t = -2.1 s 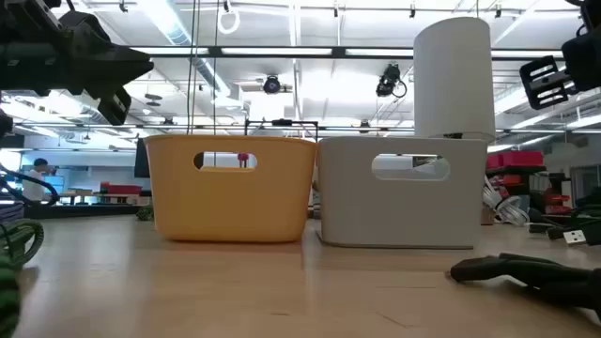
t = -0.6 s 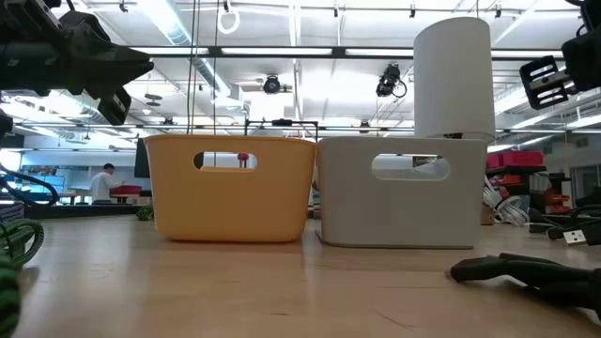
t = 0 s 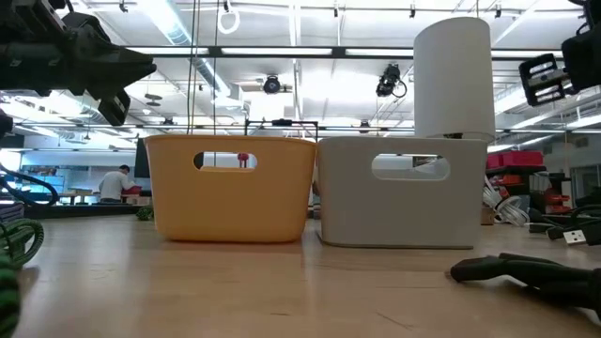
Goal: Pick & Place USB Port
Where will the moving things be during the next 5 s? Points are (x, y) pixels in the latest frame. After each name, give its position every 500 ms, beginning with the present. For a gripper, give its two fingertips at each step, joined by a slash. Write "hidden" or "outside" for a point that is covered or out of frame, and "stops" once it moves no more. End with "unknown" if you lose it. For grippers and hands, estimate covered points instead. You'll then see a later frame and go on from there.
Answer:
robot's left gripper: (156, 70)/(153, 63) (163, 76)/(162, 70) (165, 78)/(163, 73) (165, 79)/(164, 74) (166, 81)/(166, 76) (166, 79)/(166, 74) (165, 69)/(163, 63) (164, 58)/(163, 52) stops
robot's right gripper: outside (511, 11)/(489, 25) outside/(484, 10) (495, 14)/(489, 33) (399, 9)/(405, 23) (353, 83)/(363, 90) (380, 154)/(391, 156) (377, 181)/(390, 182) (381, 206)/(395, 205) (381, 213)/(395, 213) (382, 213)/(395, 212)

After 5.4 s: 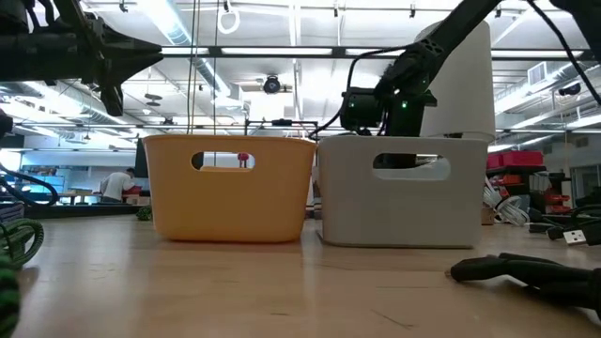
bundled black cable: hidden hidden hidden (351, 21) hidden hidden hidden hidden hidden hidden (297, 2)
robot's left gripper: (164, 57)/(162, 51) (164, 57)/(162, 51) (164, 56)/(162, 49) (157, 24)/(154, 17) outside outside outside outside outside outside outside
robot's right gripper: (380, 220)/(394, 218) (388, 226)/(389, 225) (379, 174)/(379, 174) (344, 18)/(344, 18) outside outside outside outside outside outside outside

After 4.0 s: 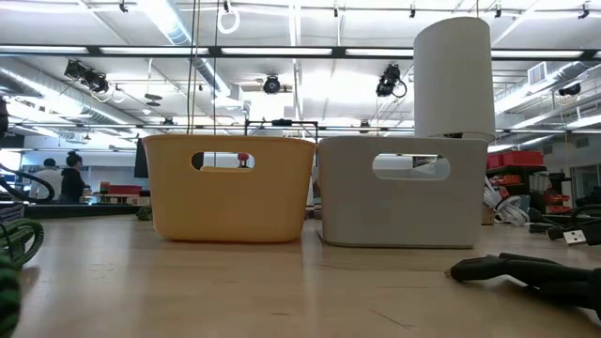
bundled black cable: hidden hidden (297, 2) (251, 49) (244, 130) hidden hidden hidden hidden hidden hidden
robot's left gripper: outside outside outside (251, 37)/(252, 37) (243, 117)/(243, 117) (254, 147)/(262, 141) (269, 131)/(286, 114) (281, 17)/outside outside outside outside
robot's right gripper: outside outside outside outside outside outside outside outside/(381, 3) (394, 47)/(399, 59) (500, 131)/(512, 135) (566, 200)/(594, 200)

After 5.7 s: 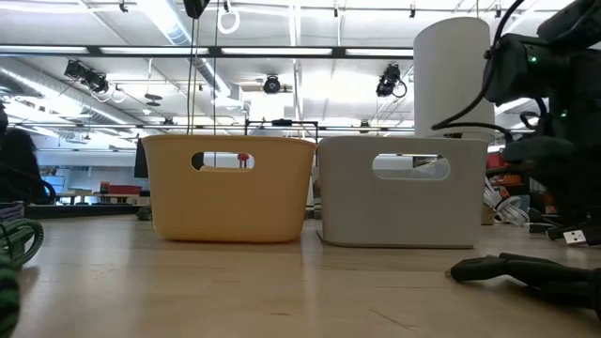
bundled black cable: (558, 223) (557, 218) (482, 114) hidden hidden hidden hidden hidden hidden hidden (245, 29)
robot's left gripper: outside outside outside outside outside outside outside outside outside outside (253, 24)/(254, 22)
robot's right gripper: (572, 238)/outside (599, 241)/outside (488, 133)/(488, 134) outside outside outside outside outside outside outside outside

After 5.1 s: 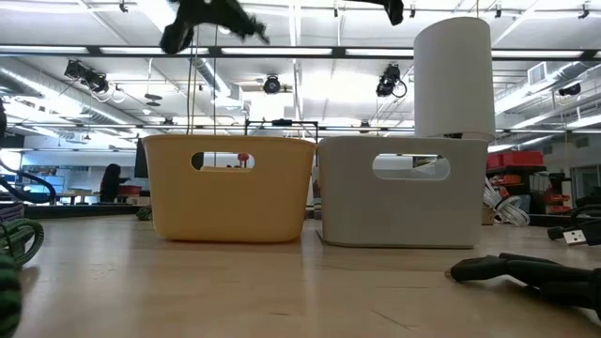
bundled black cable: (245, 29) (244, 84) (242, 139) (240, 161) hidden hidden hidden hidden hidden hidden hidden
robot's left gripper: (252, 34)/(253, 32) (255, 102)/(257, 100) (244, 151)/(256, 143) (244, 154)/(267, 137) (289, 19)/outside outside outside outside outside outside outside
robot's right gripper: outside outside outside outside outside outside (593, 89)/(599, 100) outside outside outside outside

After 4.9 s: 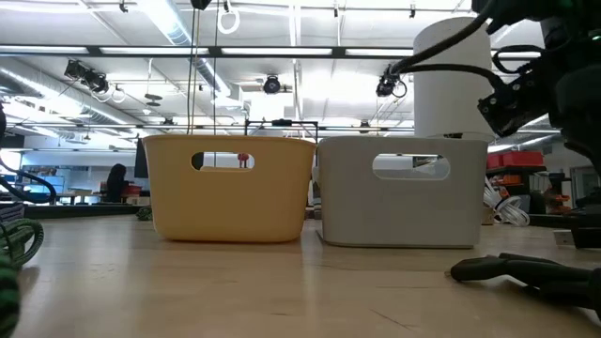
black USB cable with silver plug: (584, 230) (581, 208) (582, 176) hidden hidden hidden hidden hidden hidden hidden (233, 16)
robot's left gripper: outside outside outside outside outside outside outside outside outside outside (232, 37)/(234, 34)

